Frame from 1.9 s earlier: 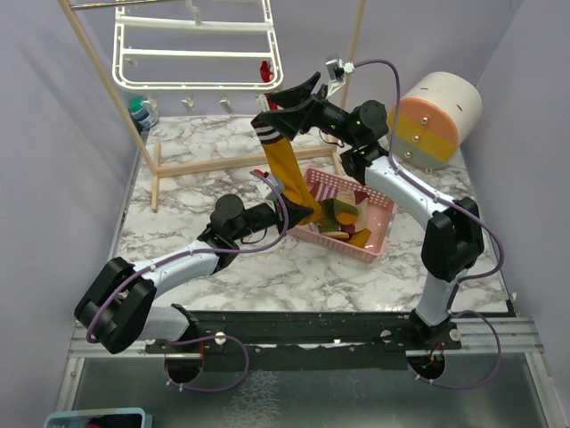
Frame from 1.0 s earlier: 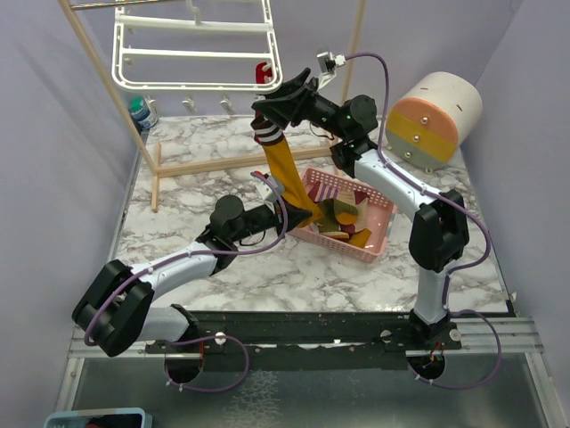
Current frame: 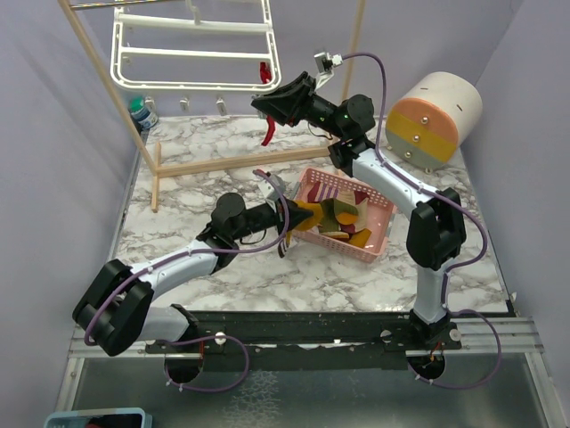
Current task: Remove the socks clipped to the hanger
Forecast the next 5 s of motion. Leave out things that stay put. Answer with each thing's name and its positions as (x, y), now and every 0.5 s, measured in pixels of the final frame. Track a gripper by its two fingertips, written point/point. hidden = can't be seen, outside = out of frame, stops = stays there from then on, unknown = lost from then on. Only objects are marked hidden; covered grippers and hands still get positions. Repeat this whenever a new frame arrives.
mustard yellow sock with striped cuff: (297, 224) (316, 193) (329, 187) (349, 185) (362, 217) (365, 219) (371, 218) stops
red sock with white pattern: (267, 103) (279, 92) (277, 95) (279, 88) (276, 89) (280, 91) (274, 86) (278, 86) (275, 87) (277, 87) (278, 106)
robot's left gripper: (314, 211)/(314, 211) (330, 185)/(330, 185) (343, 172)/(343, 172) (363, 174)/(363, 174) (364, 212)/(364, 212) (350, 210)/(374, 228) (320, 180)/(350, 200) (251, 151)/(282, 158) (273, 117)/(298, 128) (263, 99)/(289, 107) (289, 95)/(289, 95)
robot's right gripper: (251, 102)/(253, 98) (255, 118)/(266, 102) (339, 122)/(367, 99) (389, 141)/(424, 127) (397, 150)/(433, 136) (404, 155)/(439, 139) (396, 159)/(431, 143) (381, 162)/(413, 144) (365, 162)/(395, 144) (349, 160)/(378, 142) (338, 156)/(366, 138)

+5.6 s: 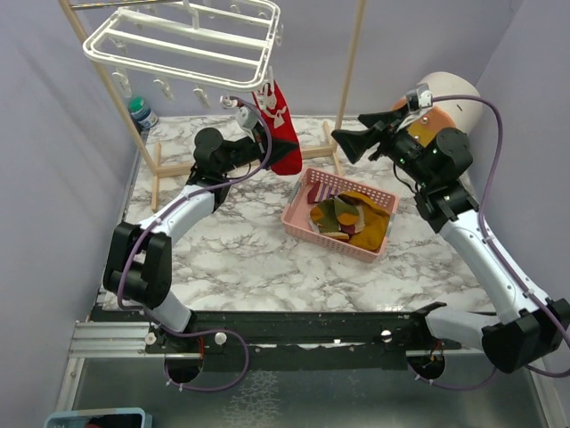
red sock with white pattern: (279, 130) (269, 142) (266, 148) (264, 154) (262, 156) (262, 159) (262, 162) (264, 169) (266, 177) (269, 185) (294, 197)
robot's left gripper: (297, 142)/(297, 142) (292, 159)/(292, 159) (290, 167)/(290, 167) (288, 174)/(288, 174) (286, 178)/(286, 178) (286, 181)/(286, 181) (286, 183)/(286, 183) (286, 184)/(286, 184) (286, 188)/(286, 188) (286, 188)/(286, 188) (313, 197)/(313, 197)
robot's right gripper: (334, 130)/(359, 116) (322, 115)/(325, 99) (290, 116)/(282, 95) (269, 114)/(260, 95) (253, 113)/(243, 93) (240, 111)/(232, 94) (238, 105)/(232, 92) (237, 101)/(233, 94) (236, 95)/(235, 93) (249, 123)/(246, 111) (314, 114)/(328, 107)

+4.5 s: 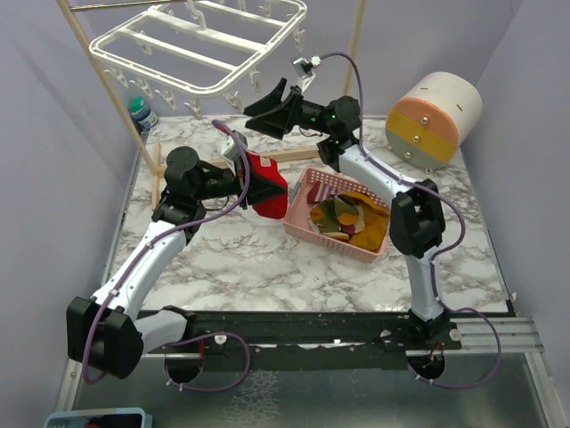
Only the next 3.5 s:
red sock with white pattern: (267, 184) (293, 197) (312, 202) (327, 209) (321, 218) (316, 214) stops
robot's left gripper: (286, 188)/(286, 188) (310, 198)/(310, 198) (340, 176)/(340, 176) (337, 205)/(337, 205) (311, 206)/(326, 230) (312, 169)/(333, 195) (234, 158)/(262, 173) (211, 155)/(239, 162)
robot's right gripper: (247, 122)/(244, 110) (310, 115)/(323, 107) (367, 118)/(392, 116) (375, 131)/(403, 133) (386, 129)/(416, 135) (389, 127)/(419, 134) (370, 131)/(396, 128) (372, 144)/(398, 141)

